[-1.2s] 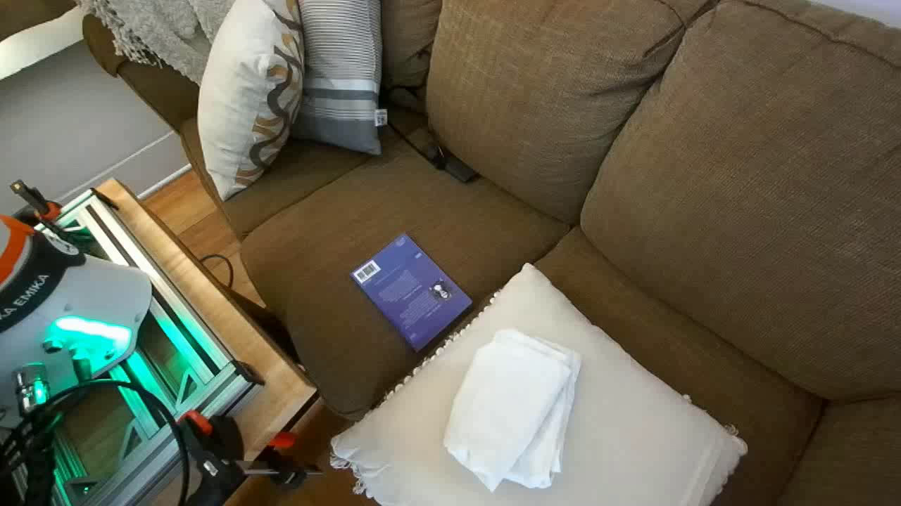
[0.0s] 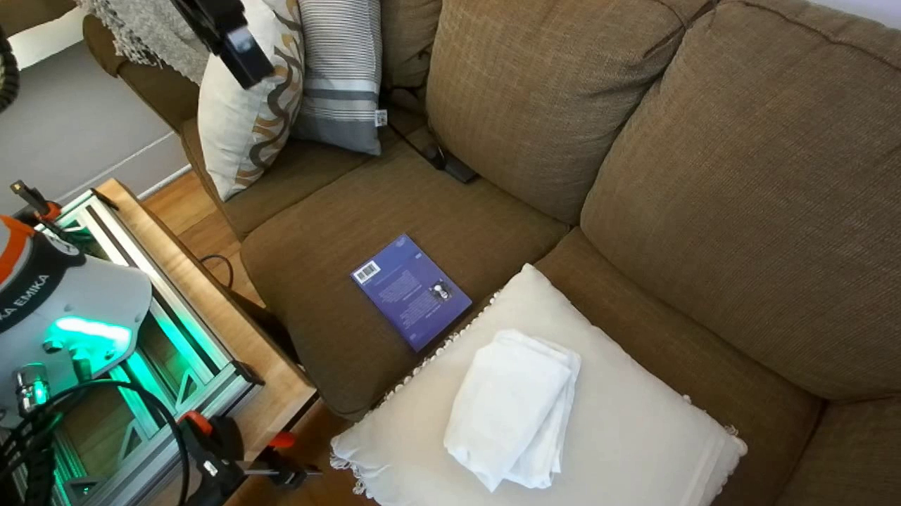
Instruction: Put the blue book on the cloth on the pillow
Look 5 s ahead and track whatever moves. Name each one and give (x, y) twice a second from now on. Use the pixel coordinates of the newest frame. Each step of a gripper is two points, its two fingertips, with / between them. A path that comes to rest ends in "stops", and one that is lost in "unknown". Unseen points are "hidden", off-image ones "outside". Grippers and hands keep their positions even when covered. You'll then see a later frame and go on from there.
gripper: (267, 71)/(255, 81) (298, 164)/(272, 160) (302, 191)/(277, 182) (300, 233)/(285, 218) (317, 227)/(303, 211) (375, 203)/(358, 190) (383, 235)/(366, 226) (385, 235)/(367, 226) (374, 239)/(360, 231) (385, 247)/(382, 238) (397, 262)/(400, 254)

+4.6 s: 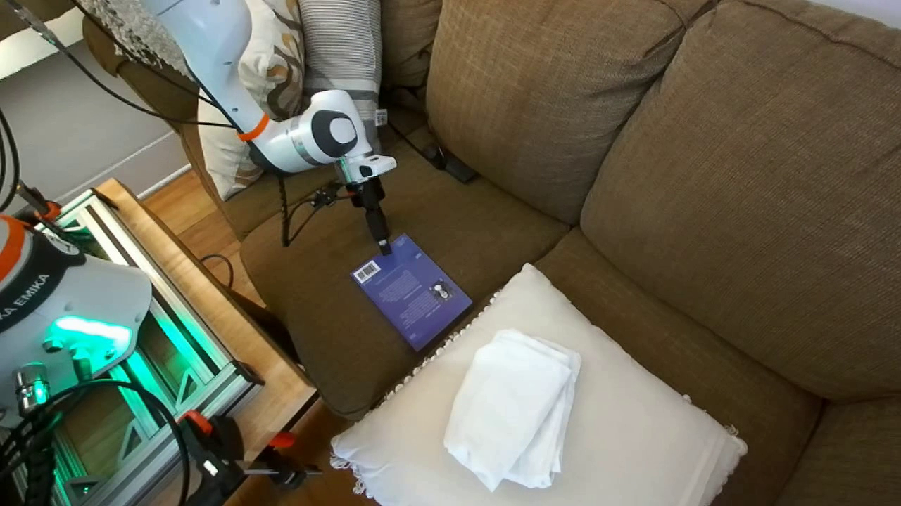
blue book: (411, 290) (412, 292) (422, 306) (420, 302) (403, 255) (387, 208) (401, 212) (438, 237) (491, 290) (518, 363) (509, 428)
gripper: (388, 251)/(387, 241) (399, 265)/(402, 258) (413, 283)/(415, 281) (413, 282)/(413, 281) (400, 240)/(400, 240) (362, 188)/(364, 189) (376, 181)/(380, 182) (397, 198)/(400, 200) (485, 248)/(487, 252) (500, 308)/(500, 311) (510, 371)/(511, 372)

